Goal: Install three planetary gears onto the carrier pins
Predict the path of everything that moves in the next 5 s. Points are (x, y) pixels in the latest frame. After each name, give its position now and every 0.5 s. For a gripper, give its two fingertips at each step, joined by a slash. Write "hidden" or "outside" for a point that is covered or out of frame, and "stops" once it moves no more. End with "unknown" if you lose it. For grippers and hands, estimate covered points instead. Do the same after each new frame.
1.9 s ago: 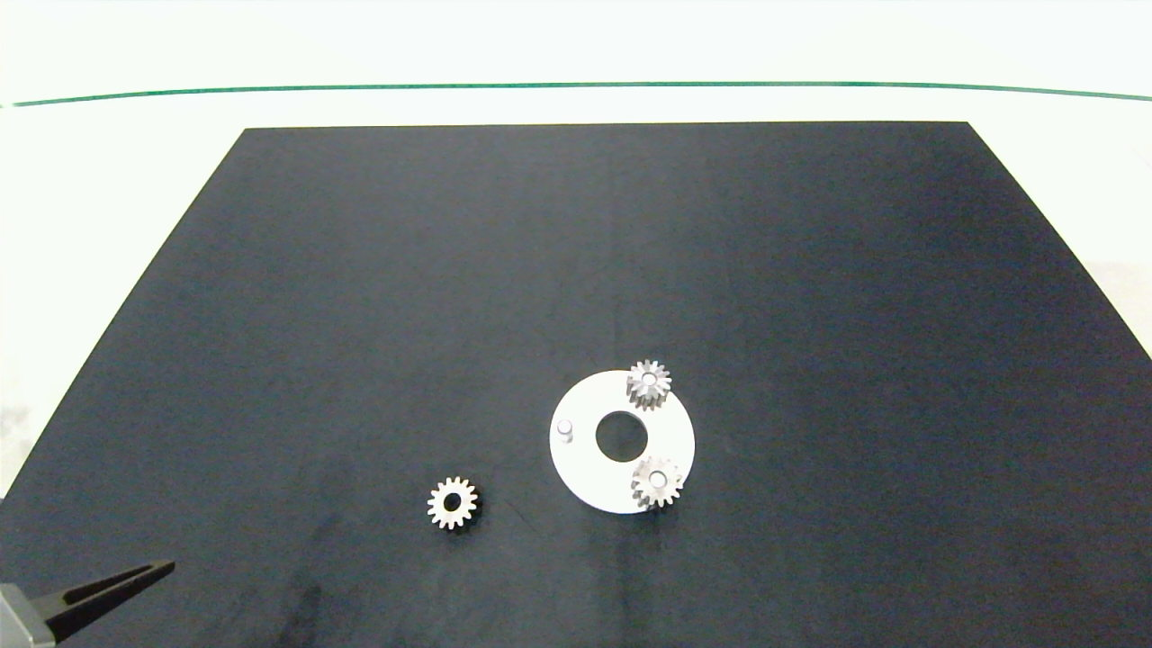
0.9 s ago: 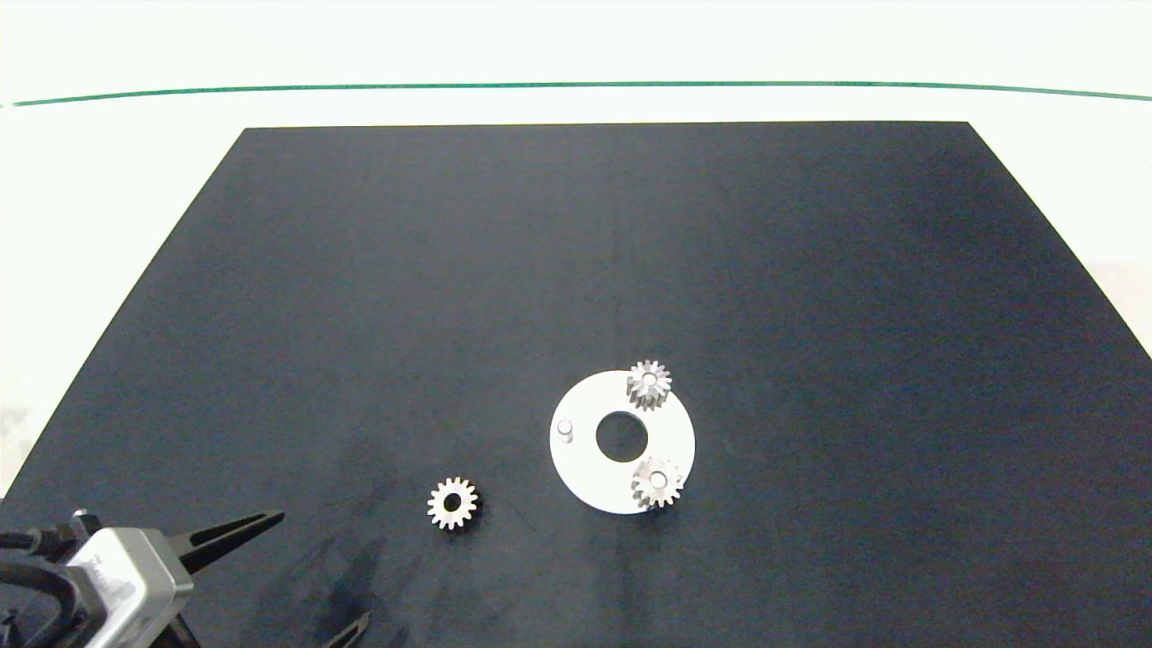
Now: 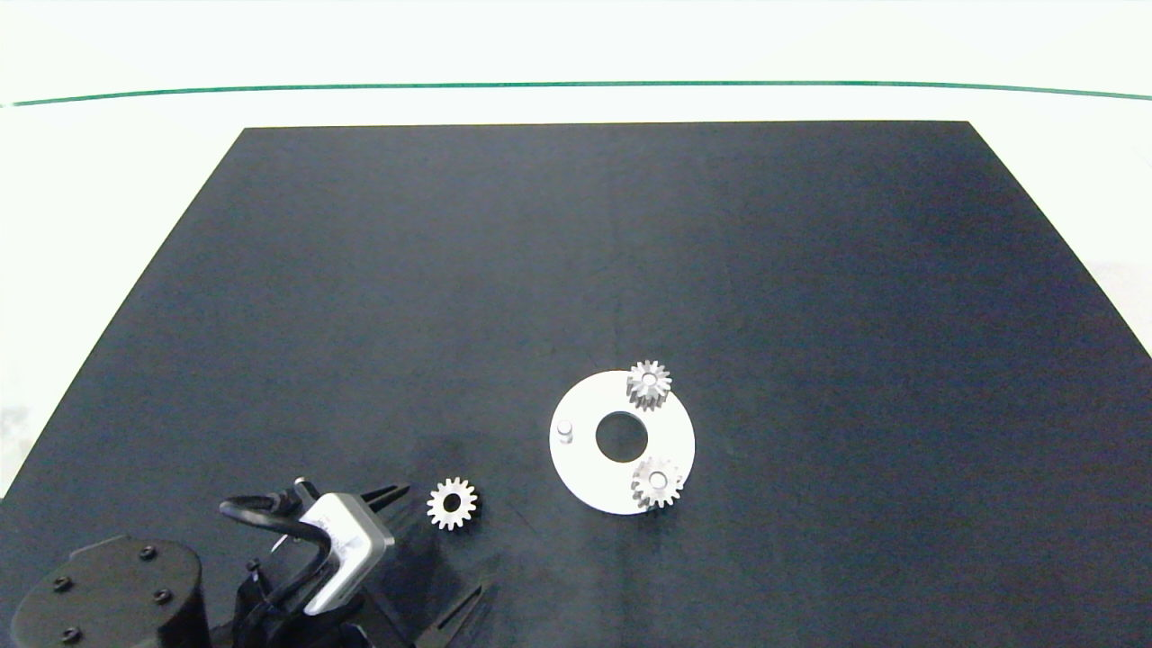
small silver gear: (454, 504) (454, 504) (454, 504) (454, 504) (452, 504) (450, 504) (448, 504) (449, 501) (457, 491) (485, 446) (514, 427)
robot's left gripper: (401, 495)/(479, 584) (416, 474)/(494, 552) (418, 473)/(484, 535) (420, 478)/(474, 528) (427, 479)/(469, 518) (433, 488)/(463, 516) (438, 496)/(456, 513) (442, 501)/(449, 508) (450, 494)/(453, 497) (481, 457)/(484, 460) (513, 414)/(515, 417)

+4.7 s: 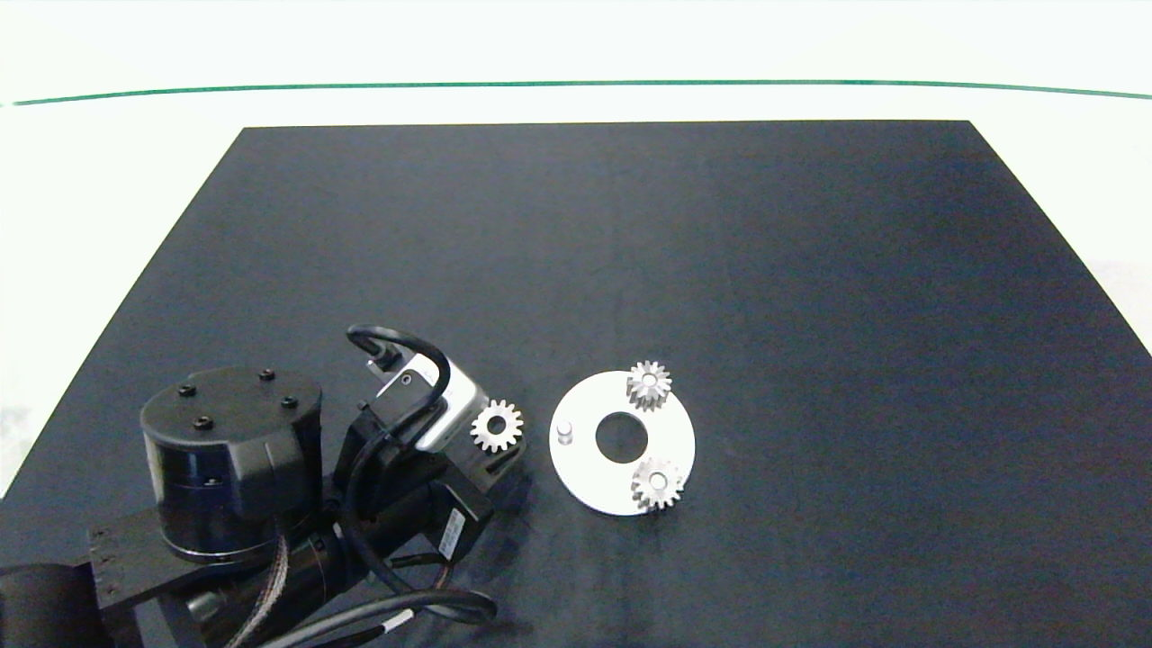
small silver gear: (497, 427) (522, 427) (548, 428) (563, 430) stops
robot's left gripper: (495, 429)/(498, 431) (519, 418)/(522, 421) (539, 421)/(542, 424) (559, 421)/(562, 424) (566, 426)/(568, 428) (568, 422)/(570, 425) (566, 423)/(569, 425) (562, 420)/(564, 422) (558, 419)/(560, 422) (561, 425)/(564, 427) (532, 392)/(602, 459)

